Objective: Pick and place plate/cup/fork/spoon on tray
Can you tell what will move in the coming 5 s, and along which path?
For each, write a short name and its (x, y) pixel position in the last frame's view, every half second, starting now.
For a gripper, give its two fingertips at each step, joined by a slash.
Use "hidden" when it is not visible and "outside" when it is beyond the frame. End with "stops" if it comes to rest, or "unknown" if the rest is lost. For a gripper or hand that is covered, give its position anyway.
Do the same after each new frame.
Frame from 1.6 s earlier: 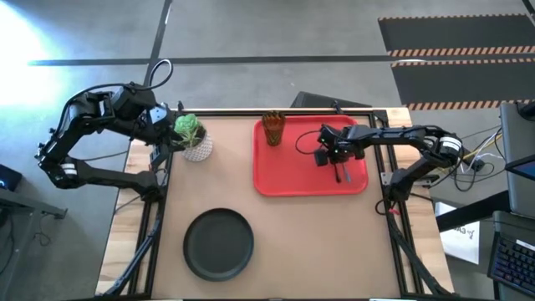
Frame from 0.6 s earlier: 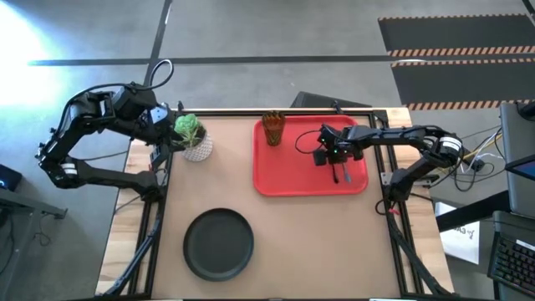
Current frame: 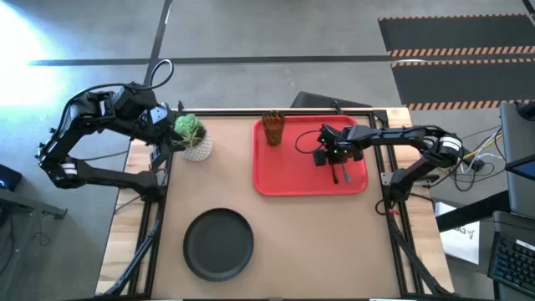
black round plate: (218, 244) (218, 244) (218, 244) (218, 244) (218, 244) (218, 244) (218, 244) (219, 244) (219, 244) (225, 262) (248, 231)
robot's right gripper: (326, 160)/(326, 160) (325, 160)/(328, 159) (314, 152)/(316, 151) (275, 181)/(277, 179) (255, 225)/(258, 220) (240, 236)/(242, 230) (248, 232)/(250, 225) (248, 235)/(251, 228) (246, 235)/(249, 229) (246, 238)/(246, 238) (269, 207)/(269, 207)

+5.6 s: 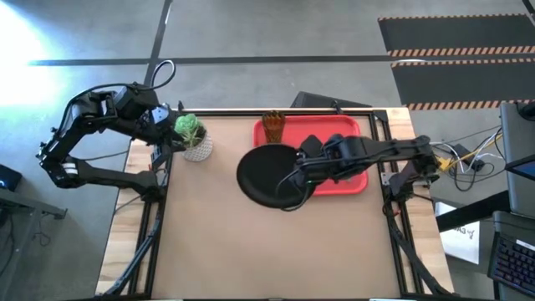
black round plate: (273, 176) (298, 176) (302, 168) (299, 163) (290, 162) (259, 212) (239, 248) (239, 252) (244, 249) (249, 249) (255, 249)
robot's right gripper: (313, 158)/(313, 158) (326, 162)/(326, 162) (331, 156)/(331, 156) (331, 157)/(331, 157) (326, 153)/(326, 153) (289, 194)/(289, 194) (258, 226)/(258, 226) (263, 226)/(263, 226) (267, 226)/(267, 226) (274, 225)/(274, 225) (272, 226)/(274, 223)

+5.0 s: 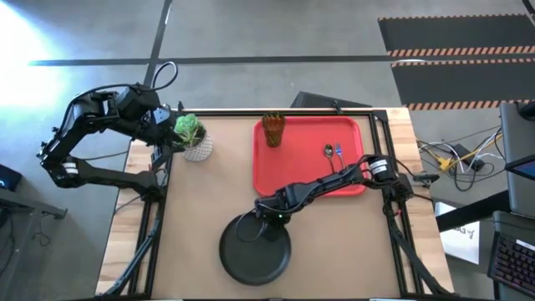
amber textured cup: (273, 130) (273, 130) (273, 130) (273, 130) (273, 130) (273, 130) (273, 130) (277, 131) (277, 126) (279, 123) (282, 121)
robot's right gripper: (272, 226)/(274, 223) (263, 224)/(266, 219) (273, 181)/(277, 175) (288, 128)/(292, 124) (282, 116)/(286, 113) (283, 117)/(287, 113) (282, 121)/(286, 118) (283, 124)/(283, 124) (282, 119)/(282, 119) (290, 115)/(290, 115) (291, 116)/(291, 116)

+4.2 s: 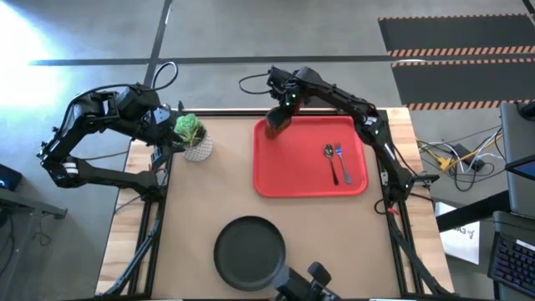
amber textured cup: (278, 124) (280, 122) (283, 120) (288, 122) (291, 124) (287, 125) stops
robot's right gripper: (284, 116)/(284, 116) (294, 118)/(294, 118) (290, 115)/(290, 115) (298, 118)/(298, 118) (299, 116)/(299, 116) (295, 116)/(296, 116) (295, 115)/(296, 114) (295, 103)/(296, 102) (287, 160)/(288, 159) (279, 209)/(280, 208) (274, 223)/(274, 222)

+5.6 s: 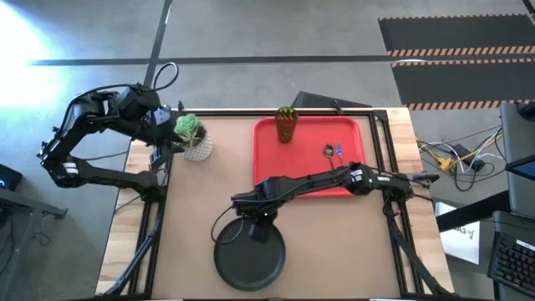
black round plate: (249, 253) (249, 253) (249, 253) (249, 253) (249, 253) (249, 253) (249, 253) (249, 253) (253, 250) (271, 233) (290, 217)
robot's left gripper: (183, 142)/(184, 150) (184, 143)/(185, 150) (186, 143)/(187, 151) (209, 152)/(210, 158) (245, 210)/(246, 214) (251, 219)/(253, 222) (241, 216)/(243, 220) (238, 215)/(241, 222) (234, 219)/(238, 226) (237, 226)/(238, 226) (266, 208)/(266, 208)
robot's right gripper: (264, 222)/(265, 221) (280, 197)/(281, 195) (303, 180)/(306, 176) (354, 134)/(356, 130) (361, 137)/(363, 131) (354, 147)/(355, 141) (352, 149)/(353, 143) stops

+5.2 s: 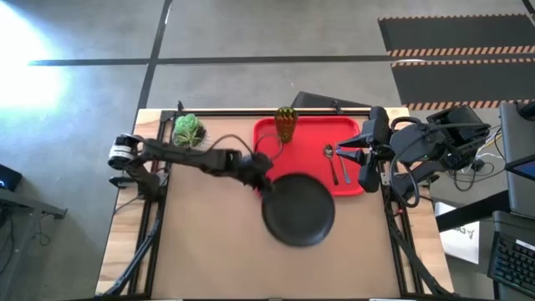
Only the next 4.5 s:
black round plate: (298, 210) (299, 169) (301, 174) (301, 168) (300, 165) (301, 165) (300, 165) (301, 165) (297, 166) (294, 167)
robot's left gripper: (274, 188)/(274, 188) (273, 154)/(273, 154) (275, 158)/(275, 158) (275, 149)/(275, 149) (275, 152)/(275, 152) (276, 152)/(276, 152) (275, 152)/(276, 152) (276, 150)/(278, 151) (274, 153)/(275, 154) (270, 150)/(271, 150)

